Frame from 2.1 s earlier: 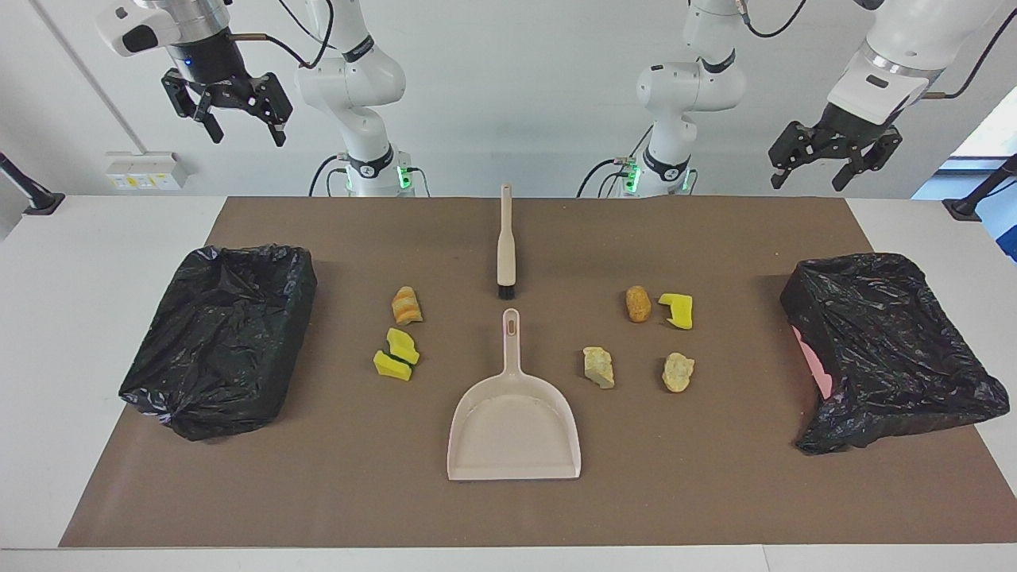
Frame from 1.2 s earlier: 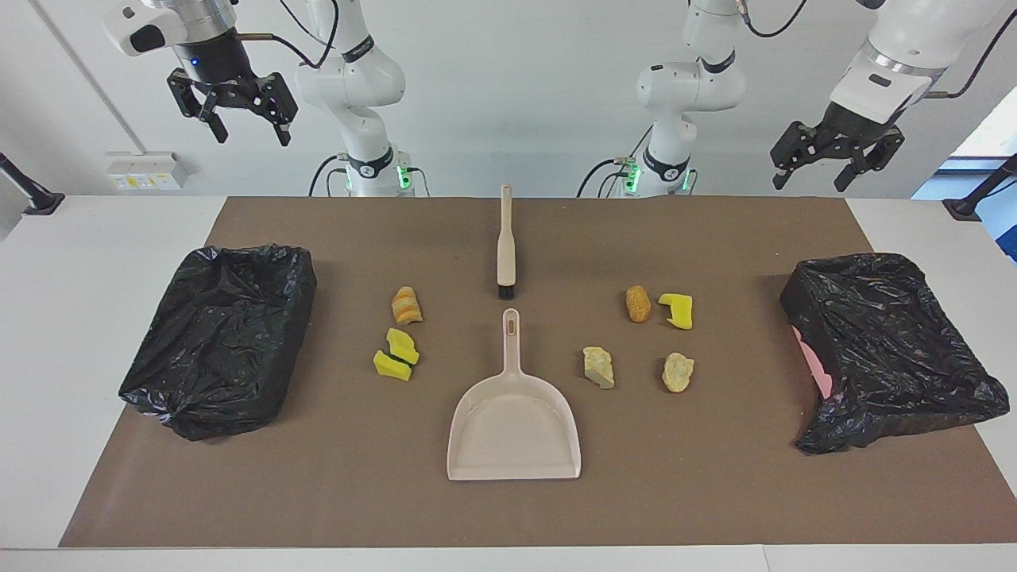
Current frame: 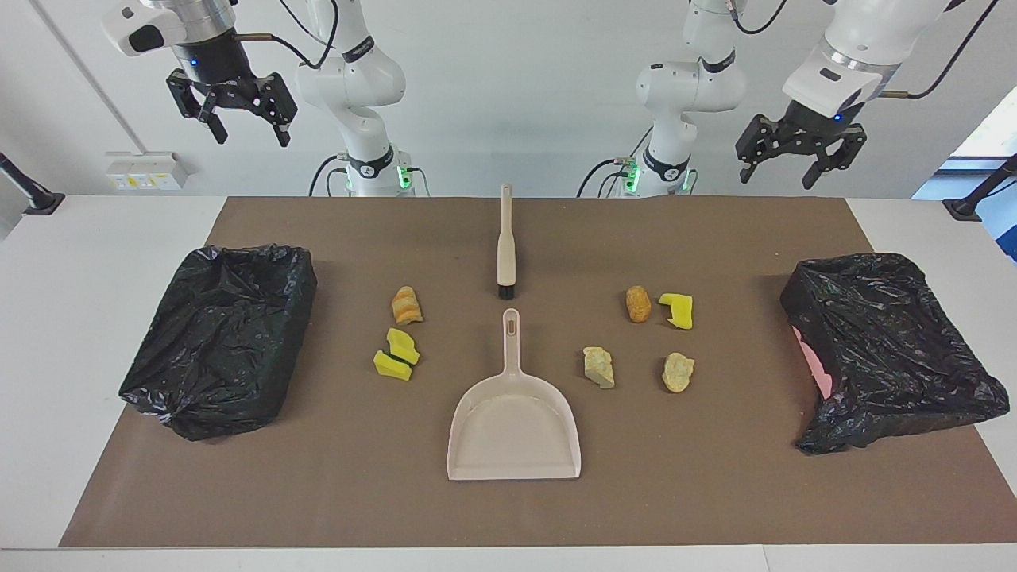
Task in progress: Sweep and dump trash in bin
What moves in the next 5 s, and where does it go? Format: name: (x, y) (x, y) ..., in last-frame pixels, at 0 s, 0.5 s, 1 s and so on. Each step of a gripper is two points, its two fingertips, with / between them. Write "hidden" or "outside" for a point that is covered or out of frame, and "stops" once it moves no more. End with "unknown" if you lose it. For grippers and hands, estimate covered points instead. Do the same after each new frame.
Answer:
beige hand brush: (507, 241) (507, 241) (507, 241) (507, 241) (507, 241) (507, 241) (513, 241) (555, 251) (622, 274) (665, 292) (701, 292)
robot's left gripper: (749, 179)/(807, 184) (682, 175)/(736, 183) (590, 194)/(636, 202) (542, 193)/(583, 201) (492, 215)/(529, 220) (487, 215)/(521, 220) (503, 214)/(513, 216) (536, 204)/(547, 204) (621, 245)/(632, 241) (689, 268)/(700, 264) (672, 244)/(681, 238)
robot's right gripper: (225, 140)/(283, 143) (225, 141)/(282, 144) (226, 144)/(283, 147) (224, 147)/(279, 151) (224, 147)/(279, 151) (225, 148)/(279, 152) (228, 151)/(282, 156) (276, 205)/(333, 205) (354, 287)/(407, 289) (444, 329)/(492, 331) (485, 341)/(531, 340)

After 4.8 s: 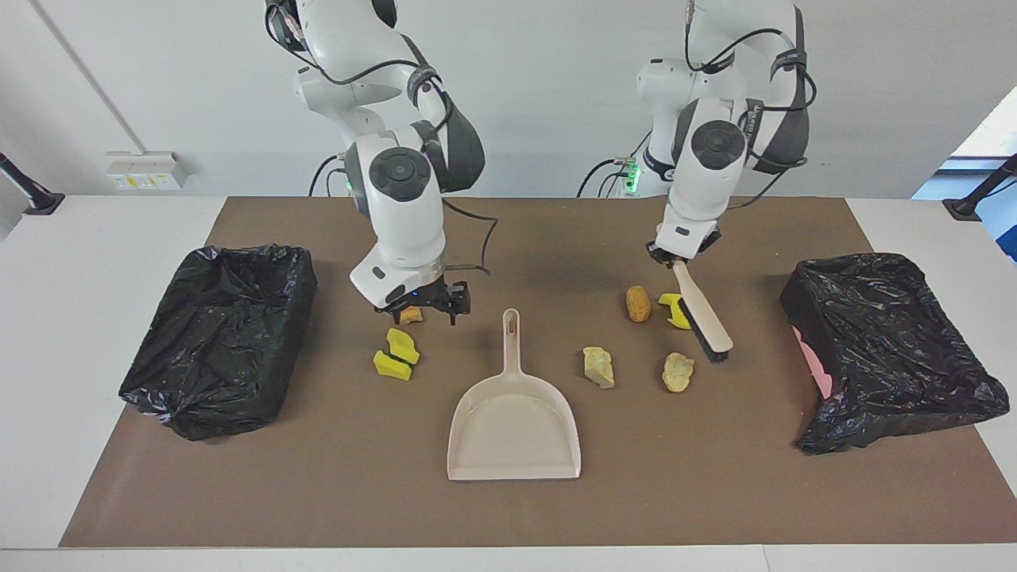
beige hand brush: (699, 307) (704, 267) (652, 253) (631, 279) (646, 269) (710, 303) (713, 328) (620, 312) (571, 285) (590, 274) (611, 267)
beige dustpan: (513, 415) (513, 415) (513, 416) (494, 387) (507, 327) (536, 326) stops
brown nugget: (639, 304) (639, 304) (636, 304) (612, 318) (612, 318) (612, 318) (612, 318) (592, 305) (543, 294) stops
yellow L-shaped sponge piece: (677, 308) (677, 308) (669, 308) (639, 346) (639, 346) (639, 346) (639, 346) (587, 326) (542, 318) (548, 321) (550, 321)
pale angular food chunk: (597, 367) (597, 367) (597, 367) (597, 367) (597, 367) (597, 367) (597, 367) (570, 360) (531, 347) stops
pale oval food chunk: (677, 372) (677, 372) (677, 372) (677, 372) (677, 372) (677, 372) (677, 372) (600, 363) (564, 354) stops
robot's left gripper: (678, 252)/(689, 247) (643, 235)/(652, 229) (612, 238)/(621, 233) (603, 255)/(612, 251) (625, 236)/(636, 232) (693, 271)/(705, 269) (689, 292)/(701, 292) (611, 272)/(623, 275) (574, 249)/(586, 252) (599, 224)/(612, 226) (604, 222)/(617, 221)
robot's right gripper: (482, 338)/(529, 338) (486, 342)/(524, 339) (488, 347)/(503, 345) (427, 318)/(440, 309) (432, 306)/(437, 292) (469, 304)/(473, 292) stops

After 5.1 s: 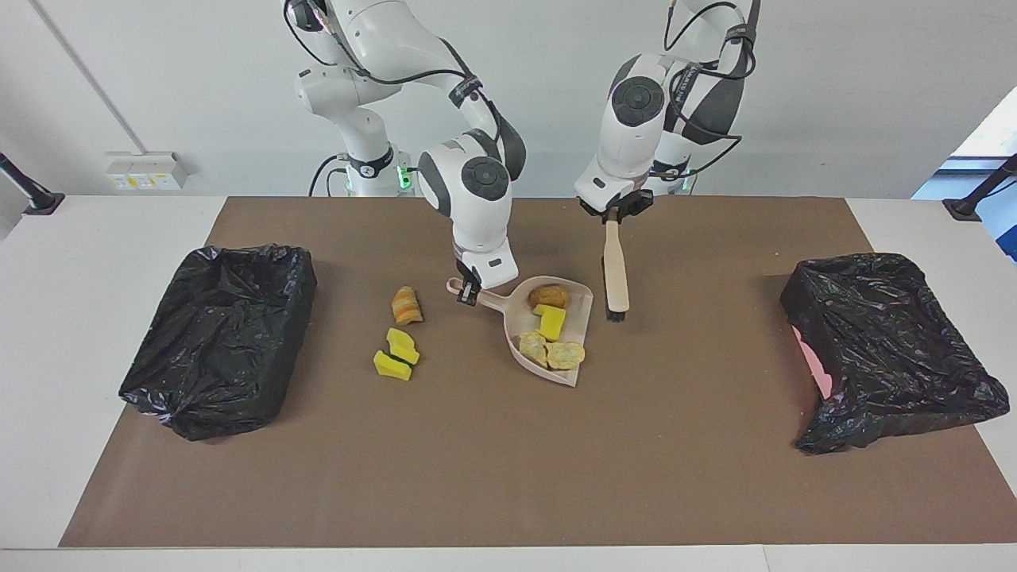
beige hand brush: (615, 265) (616, 267) (618, 272) (593, 269) (534, 230) (523, 221) stops
beige dustpan: (540, 326) (540, 326) (485, 340) (432, 317) (289, 271) (196, 278) (186, 286) (177, 275) (242, 283) (316, 294) (460, 341)
brown nugget: (548, 296) (548, 296) (496, 307) (451, 282) (321, 238) (233, 249) (273, 277) (255, 293) hidden (254, 294) (254, 294)
yellow L-shaped sponge piece: (550, 321) (550, 321) (495, 333) (441, 310) (305, 263) (214, 271) (270, 295) (269, 291) hidden hidden (269, 291)
pale angular food chunk: (534, 348) (534, 348) (470, 364) (408, 340) (264, 295) (173, 302) (244, 330) stops
pale oval food chunk: (564, 354) (564, 354) (506, 370) (446, 350) (307, 301) (214, 310) (265, 333) (269, 335) hidden hidden (269, 335)
robot's left gripper: (604, 223)/(616, 223) (601, 226)/(613, 225) (600, 231)/(612, 229) (572, 230)/(584, 229) (522, 200)/(532, 199) (510, 192)/(520, 190) (502, 194)/(525, 191) (508, 214)/(548, 213) (586, 226)/(631, 225) (691, 210)/(744, 213) (730, 225)/(786, 228)
robot's right gripper: (470, 304)/(474, 292) (469, 304)/(474, 292) (412, 308)/(419, 295) (340, 268)/(351, 256) (200, 225)/(213, 213) (87, 226)/(103, 215) (88, 239)/(99, 226) (76, 230)/(84, 215) (113, 171)/(130, 162) (273, 214)/(291, 209) (458, 266)/(474, 266)

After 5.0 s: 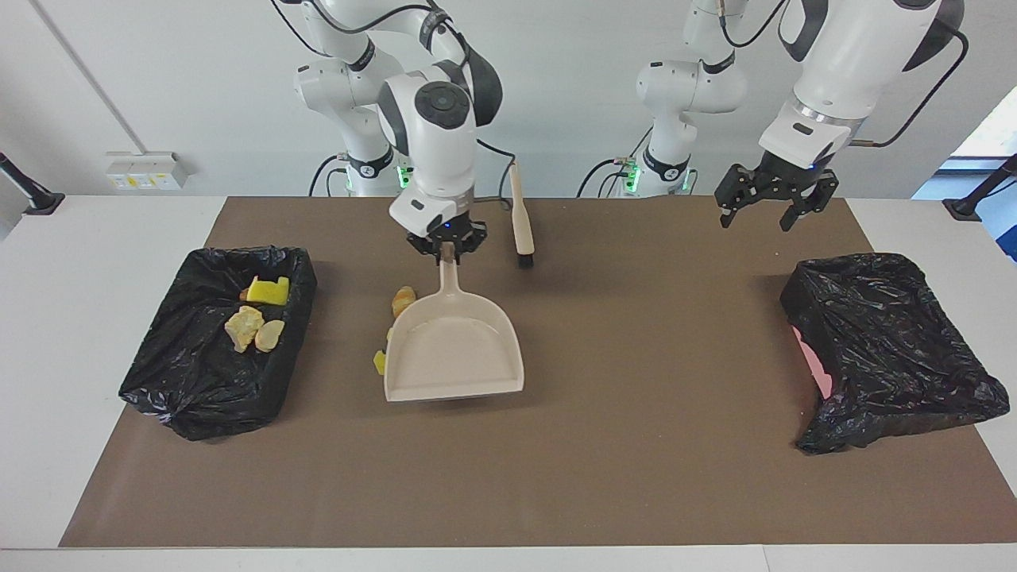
beige hand brush: (521, 216) hidden hidden hidden (521, 216) (521, 216) (521, 216) (521, 216) (521, 217) (521, 219) (485, 219)
beige dustpan: (453, 338) (532, 368) (538, 380) (543, 391) stops
robot's left gripper: (728, 224)/(783, 226) (773, 210)/(832, 218) (777, 187)/(835, 197) (770, 186)/(828, 197) (768, 186)/(826, 198) (758, 188)/(816, 200) (666, 221)/(720, 232) (597, 256)/(646, 263) (536, 289)/(581, 294) (510, 308)/(552, 312) (524, 324)/(553, 325)
robot's right gripper: (445, 264)/(461, 263) (535, 297)/(549, 298) (535, 314)/(550, 314) (517, 317)/(542, 316) (467, 234)/(514, 231) (496, 161)/(536, 157) (489, 177)/(526, 173) (498, 192)/(533, 187) (506, 196)/(524, 193) (508, 190)/(518, 189) (467, 187)/(477, 186)

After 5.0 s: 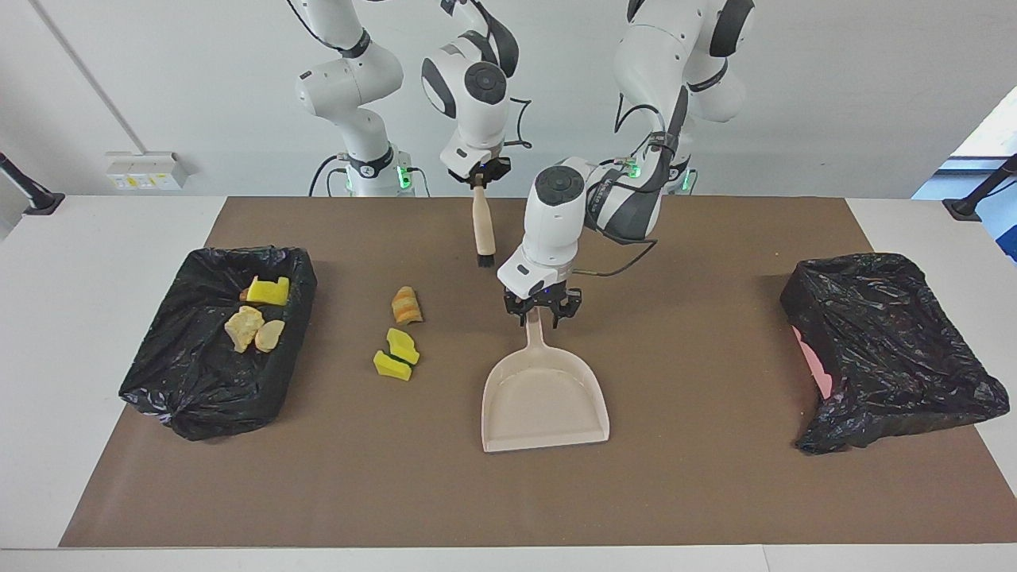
beige hand brush: (483, 219) (395, 230) (345, 295) (348, 321) (368, 323) (447, 306) (491, 280) (410, 295) (397, 287) (441, 281) (504, 281)
beige dustpan: (543, 391) (539, 391) (544, 374) (536, 348) (537, 338) (540, 331) (540, 332) (540, 334) (540, 333) (541, 330) (543, 324)
striped croissant piece: (407, 305) (407, 305) (407, 305) (407, 305) (407, 305) (459, 300) (466, 309) (459, 299) (460, 299) (470, 300) (541, 299)
yellow-green sponge piece: (402, 345) (402, 345) (402, 345) (402, 345) (405, 347) (480, 346) (528, 345) stops
yellow-green sponge piece: (392, 365) (392, 365) (392, 365) (392, 365) (400, 368) (471, 366) (516, 356) (516, 357) (516, 357) (515, 352) (513, 345)
robot's left gripper: (525, 324)/(552, 326) (531, 326)/(546, 327) (569, 308)/(583, 313) (580, 296)/(589, 307) (593, 300)/(599, 312) stops
robot's right gripper: (463, 187)/(473, 186) (387, 197)/(399, 197) (327, 265)/(340, 264) (330, 291)/(342, 289) (388, 285)/(399, 283) (464, 273)/(474, 270) (476, 241)/(487, 237) (397, 256)/(408, 255) (400, 244)/(411, 244) (461, 243)/(471, 242) (502, 244)/(513, 243)

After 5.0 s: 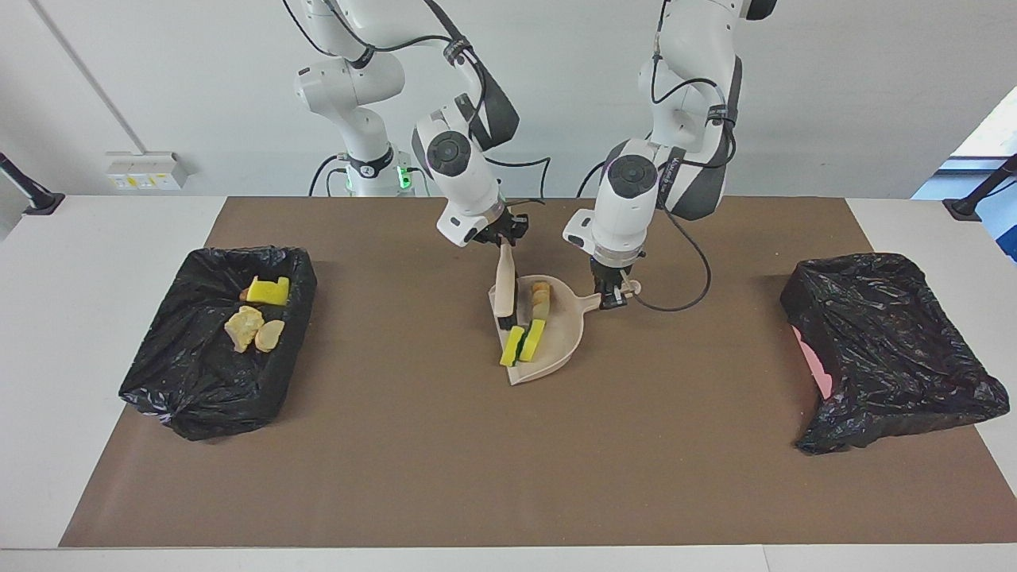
beige hand brush: (505, 281) (486, 281) (477, 328) (487, 312) (481, 256) (477, 213) (488, 219) (496, 227) stops
beige dustpan: (543, 324) (543, 324) (543, 326) (543, 326) (547, 326) (560, 323) (628, 311) (742, 296) (821, 288) (912, 286) (949, 285)
striped croissant piece: (540, 299) (547, 300) (545, 302) (545, 301) (549, 299) (562, 296) (629, 285) (738, 271) (811, 263) (895, 261) (923, 259)
yellow-green sponge piece: (532, 338) (532, 338) (532, 340) (554, 335) (569, 331) (584, 328) (657, 318) (778, 303) (861, 291) (958, 284) (980, 283)
yellow-green sponge piece: (513, 345) (513, 345) (513, 346) (534, 339) (547, 334) (562, 331) (632, 319) (750, 304) (832, 294) (928, 291) (947, 292)
robot's left gripper: (599, 296)/(604, 308) (599, 296)/(604, 307) (597, 295)/(603, 307) (597, 295)/(603, 306) (599, 295)/(605, 307) (636, 282)/(643, 294) (709, 274)/(716, 287) (805, 260)/(815, 272) (915, 233)/(932, 243) (1008, 224)/outside outside
robot's right gripper: (500, 245)/(510, 243) (477, 244)/(488, 243) (459, 292)/(471, 290) (493, 275)/(504, 273) (461, 208)/(473, 209) (479, 176)/(490, 177) (493, 191)/(503, 192) (492, 198)/(502, 198) (488, 200)/(503, 200) (475, 213)/(514, 213) (416, 246)/(460, 250)

